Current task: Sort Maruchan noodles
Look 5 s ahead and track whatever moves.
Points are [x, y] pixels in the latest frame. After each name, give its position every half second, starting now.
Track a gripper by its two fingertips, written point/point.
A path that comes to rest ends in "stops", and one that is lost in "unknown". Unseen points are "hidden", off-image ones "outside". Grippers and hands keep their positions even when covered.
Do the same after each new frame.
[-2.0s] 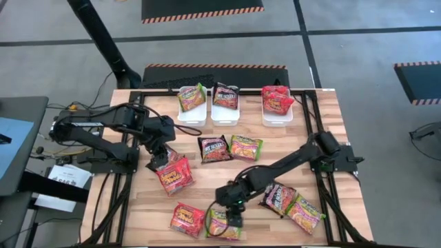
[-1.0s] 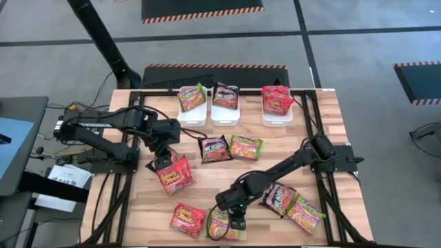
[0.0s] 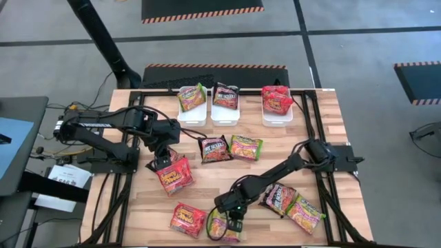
green noodle packet: [224, 227] [230, 205] [230, 173] [229, 157] [231, 145] [232, 137] [232, 132] [233, 130] [231, 131] [216, 128] [200, 107]
robot's left gripper: [167, 151]/[169, 159] [166, 149]/[168, 157] [160, 147]/[162, 155] [191, 141]/[193, 149] [205, 132]/[207, 140] [208, 121]/[211, 128] [221, 126]/[224, 133] [228, 125]/[231, 132] [228, 128]/[229, 131] [212, 128]/[213, 130] [194, 105]/[195, 107]
robot's right gripper: [234, 220]/[235, 220] [239, 200]/[239, 200] [239, 173]/[239, 173] [237, 155]/[237, 155] [238, 137]/[238, 137] [238, 124]/[238, 124] [237, 118]/[237, 118] [236, 120]/[236, 120] [237, 122]/[237, 119] [238, 118]/[238, 110] [237, 113]/[238, 105]

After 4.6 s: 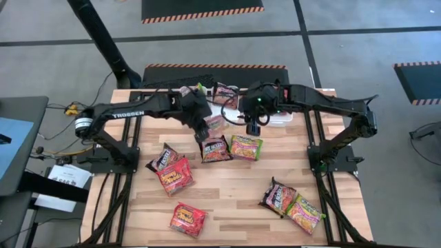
green noodle packet: [212, 126] [197, 102] [193, 98] [193, 99] [193, 100] [192, 103] [191, 105] [191, 107] hidden hidden hidden
robot's left gripper: [208, 125]/[209, 127] [191, 100]/[192, 103] [185, 93]/[185, 96] [186, 99]/[187, 101] [187, 96]/[188, 99] [182, 91]/[184, 97] [184, 83]/[187, 89] [195, 95]/[197, 100] [202, 118]/[203, 123] [205, 137]/[205, 143] [205, 149]/[204, 156]
robot's right gripper: [238, 117]/[238, 109] [237, 111]/[239, 104] [238, 105]/[241, 98] [238, 104]/[240, 97] [237, 104]/[240, 97] [238, 103]/[240, 96] [237, 102]/[240, 95] [250, 125]/[252, 115] [270, 153]/[268, 143] [279, 175]/[273, 167] [270, 191]/[264, 182]

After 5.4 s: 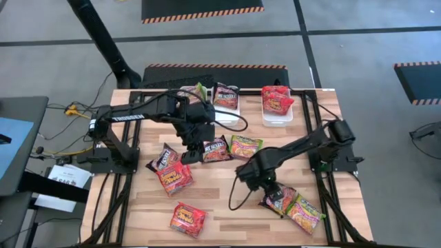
black noodle packet: [278, 198] [280, 198] [281, 197] [272, 187] [255, 163] [240, 131] [229, 99] [224, 92] [224, 97] [224, 103] [223, 106]
robot's left gripper: [204, 153]/[203, 161] [204, 153]/[203, 161] [205, 150]/[204, 158] [204, 144]/[204, 152] [202, 126]/[202, 135] [201, 104]/[203, 112] [200, 91]/[202, 99] [200, 88]/[203, 96] [199, 87]/[202, 95] [199, 87]/[202, 95] [196, 83]/[199, 91]
robot's right gripper: [272, 194]/[267, 184] [278, 194]/[275, 185] [279, 189]/[279, 189] [271, 182]/[271, 182] [258, 158]/[258, 158] [240, 121]/[240, 121] [234, 83]/[234, 83] [228, 89]/[228, 89] [230, 94]/[230, 93] [230, 100]/[230, 100] [228, 100]/[230, 97]

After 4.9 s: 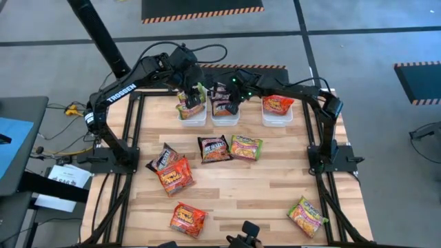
robot's left gripper: [197, 85]/[200, 93] [191, 87]/[195, 95] [178, 110]/[182, 117] [174, 128]/[178, 136] [176, 146]/[179, 154] [172, 159]/[175, 166] [174, 164]/[178, 171] [177, 171]/[181, 179] [177, 171]/[180, 179] [172, 174]/[175, 182] [176, 179]/[176, 182]
robot's right gripper: [228, 100]/[230, 98] [229, 96]/[232, 89] [241, 100]/[244, 93] [249, 107]/[253, 100] [256, 123]/[259, 116] [253, 139]/[256, 131] [253, 151]/[255, 143] [254, 159]/[256, 150] stops

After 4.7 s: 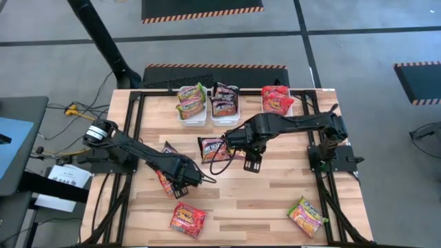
red noodle packet: [174, 176] [175, 177] [177, 177] [181, 173] [185, 170] [184, 171] [184, 171] [185, 171] [189, 172] [194, 172] [194, 166]
robot's left gripper: [173, 174]/[176, 182] [176, 181]/[176, 181] [180, 181]/[180, 181] [182, 174]/[182, 174] [183, 164]/[183, 164] [182, 160]/[183, 163] [188, 159]/[190, 167] [186, 168]/[188, 175] [187, 170]/[188, 176] [191, 173]/[191, 173] [192, 166]/[192, 166]
robot's right gripper: [254, 159]/[256, 150] [253, 159]/[255, 150] [249, 156]/[252, 147] [242, 137]/[245, 128] [242, 127]/[243, 118] [241, 123]/[242, 115] [241, 123]/[242, 115] [241, 124]/[243, 116] [241, 125]/[243, 117] [240, 125]/[242, 116] [240, 121]/[242, 115]

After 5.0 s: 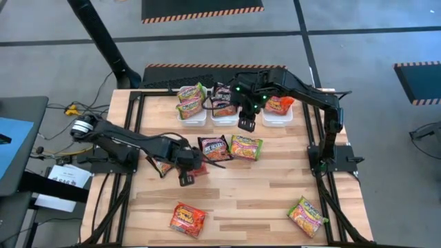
red noodle packet: [194, 166] [196, 145] [193, 152] [193, 152] [193, 152] [193, 152] [193, 153] [193, 153] [193, 154] [195, 150] [200, 143]
robot's left gripper: [192, 166]/[192, 166] [195, 144]/[195, 144] [196, 126]/[196, 126] [187, 105]/[187, 105] [175, 100]/[175, 100] [173, 103]/[173, 103] [173, 103]/[173, 103] stops
robot's right gripper: [240, 121]/[242, 115] [234, 119]/[234, 114] [224, 114]/[223, 108] [217, 126]/[216, 117] [208, 137]/[210, 130] [201, 140]/[205, 135] [197, 140]/[200, 133] [197, 143]/[202, 137] [198, 143]/[199, 140] [201, 140]/[201, 140] [208, 126]/[208, 126]

